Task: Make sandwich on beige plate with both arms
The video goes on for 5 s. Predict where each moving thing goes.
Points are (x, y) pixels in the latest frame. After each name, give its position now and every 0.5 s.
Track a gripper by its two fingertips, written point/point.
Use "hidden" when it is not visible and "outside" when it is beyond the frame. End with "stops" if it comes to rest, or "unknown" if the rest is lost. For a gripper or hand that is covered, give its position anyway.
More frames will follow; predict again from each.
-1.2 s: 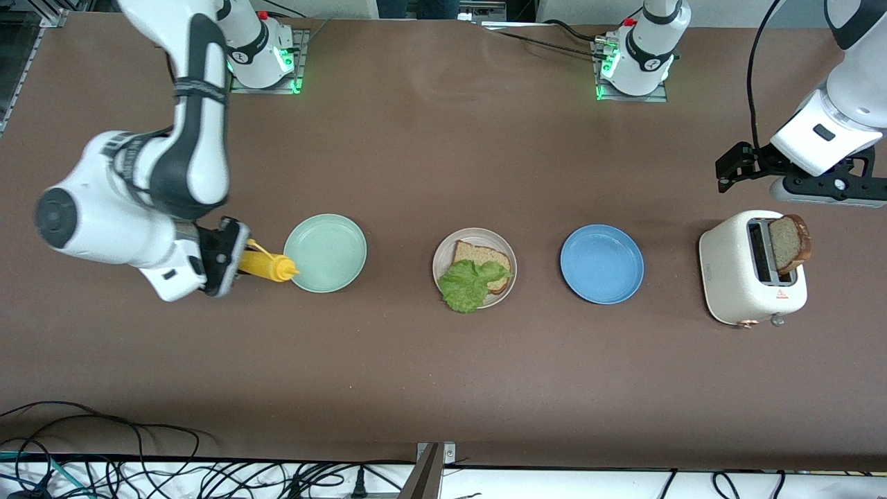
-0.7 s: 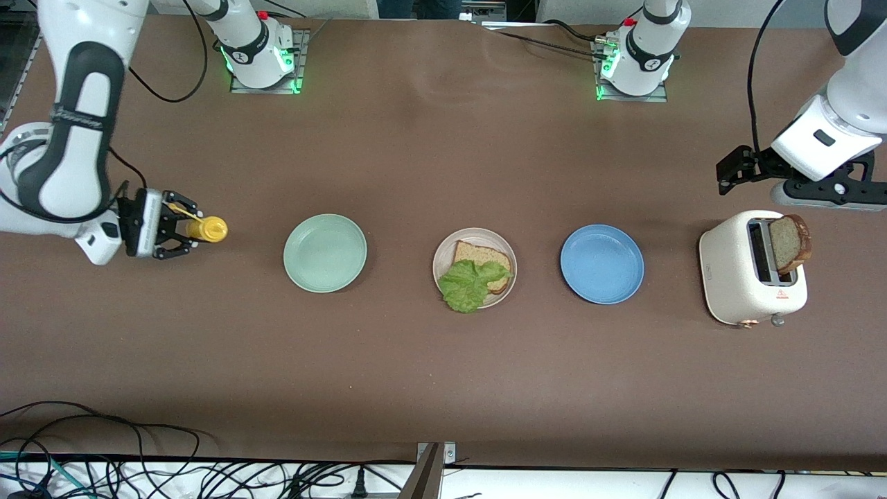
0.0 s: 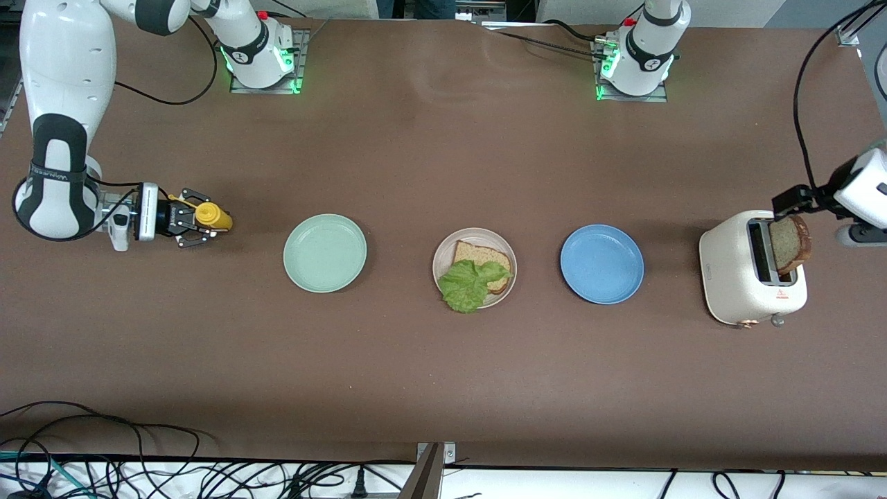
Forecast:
yellow mustard bottle: (211, 216) (219, 218) (227, 220) stops
bread slice with brown crust: (787, 244) (787, 244) (787, 244) (787, 244) (788, 244) (791, 244) (799, 245) (782, 245) (713, 250) (613, 244) (526, 245)
robot's left gripper: (778, 217)/(835, 214) (800, 246)/(854, 246) (792, 257)/(842, 258) (778, 255)/(821, 253) (776, 239)/(802, 238) (802, 232)/(807, 232) (818, 229)/(822, 229) (816, 224)/(821, 225) (722, 227)/(726, 228) (610, 219)/(612, 220) (537, 231)/(539, 232)
robot's right gripper: (228, 229)/(229, 214) (236, 235)/(237, 220) (247, 238)/(248, 223) (247, 238)/(249, 224) (247, 241)/(249, 221) (236, 246)/(240, 220) (199, 240)/(202, 213) (158, 250)/(158, 222) (103, 271)/(106, 227) (79, 262)/(93, 221) (56, 224)/(97, 197)

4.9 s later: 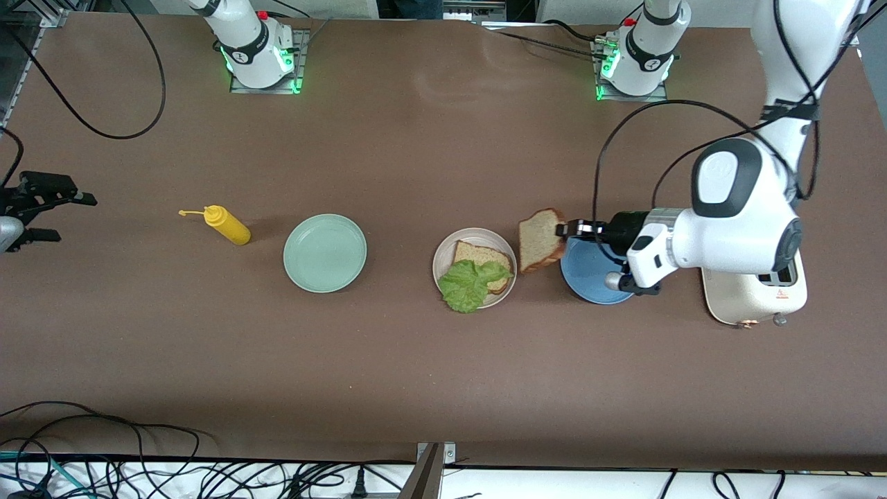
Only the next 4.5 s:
bread slice with brown crust: (542, 240) (486, 257) (470, 265) stops
robot's left gripper: (557, 229)/(559, 229) (505, 245)/(507, 245) (490, 257)/(492, 257) (486, 261)/(489, 261) (502, 270)/(517, 273) (553, 280)/(577, 290) (616, 272)/(650, 282) (690, 246)/(740, 253) (700, 195)/(756, 204) (707, 172)/(765, 180)
robot's right gripper: (60, 234)/(94, 201) (76, 210)/(124, 197) (94, 198)/(146, 198) (108, 206)/(160, 206) (108, 205)/(160, 207) (101, 201)/(152, 204) (108, 197)/(158, 201) (119, 207)/(168, 209) (110, 204)/(160, 203) (112, 201)/(162, 199)

